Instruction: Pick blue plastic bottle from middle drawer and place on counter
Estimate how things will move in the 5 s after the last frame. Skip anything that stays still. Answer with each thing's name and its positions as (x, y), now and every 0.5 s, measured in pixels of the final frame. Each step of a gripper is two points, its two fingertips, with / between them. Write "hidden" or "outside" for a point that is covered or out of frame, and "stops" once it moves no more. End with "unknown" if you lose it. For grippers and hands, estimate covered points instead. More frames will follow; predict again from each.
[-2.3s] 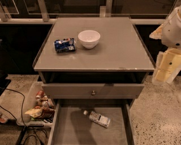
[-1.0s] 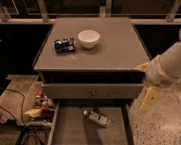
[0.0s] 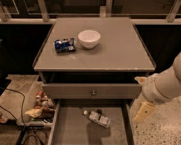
robot gripper with yellow fingers: (135, 78)/(136, 120) (129, 82)/(127, 123) (124, 86)/(121, 125) (122, 91)/(118, 127) (120, 94)/(115, 128) (118, 96)/(113, 129) (116, 100)/(111, 130) (113, 102)/(107, 132) (109, 105)/(104, 134) (107, 105)/(101, 134) (106, 107)/(100, 133)

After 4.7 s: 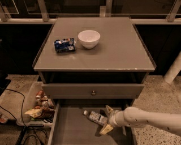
clear plastic tea bottle: (98, 119) (98, 119) (98, 119) (97, 119) (97, 119) (97, 118) (100, 117) (105, 115) (110, 114) (116, 107) (121, 96)
robot gripper with yellow fingers: (106, 106)/(100, 134) (106, 107)/(99, 133) (105, 109)/(98, 132) (104, 111)/(98, 129) (101, 114)/(98, 125) (102, 114)/(99, 125) (105, 112)/(102, 124) (110, 110)/(108, 123) (116, 108)/(114, 122) (122, 101)/(121, 116) (127, 89)/(126, 105)

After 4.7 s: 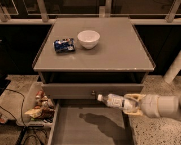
clear plastic tea bottle: (119, 103) (122, 92) (128, 80) (135, 64) (140, 54) (139, 49) (134, 44) (128, 39) (123, 39) (118, 41) (116, 43)
robot gripper with yellow fingers: (124, 96)/(123, 112) (128, 85)/(127, 102) (133, 73)/(132, 90) (140, 56)/(139, 74) (146, 45)/(145, 64) (146, 40)/(144, 59) (140, 36)/(138, 53) (133, 32)/(131, 47) (128, 31)/(126, 46) (123, 33)/(122, 47) (121, 36)/(121, 49)

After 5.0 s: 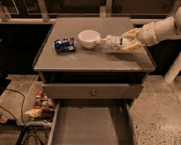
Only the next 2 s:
clear plastic tea bottle: (116, 43) (116, 45) (115, 47) (116, 47) (116, 48)
robot gripper with yellow fingers: (121, 36)/(121, 49) (120, 38)/(121, 51) (120, 39)/(121, 52) (120, 40)/(121, 53) (120, 41)/(121, 53)

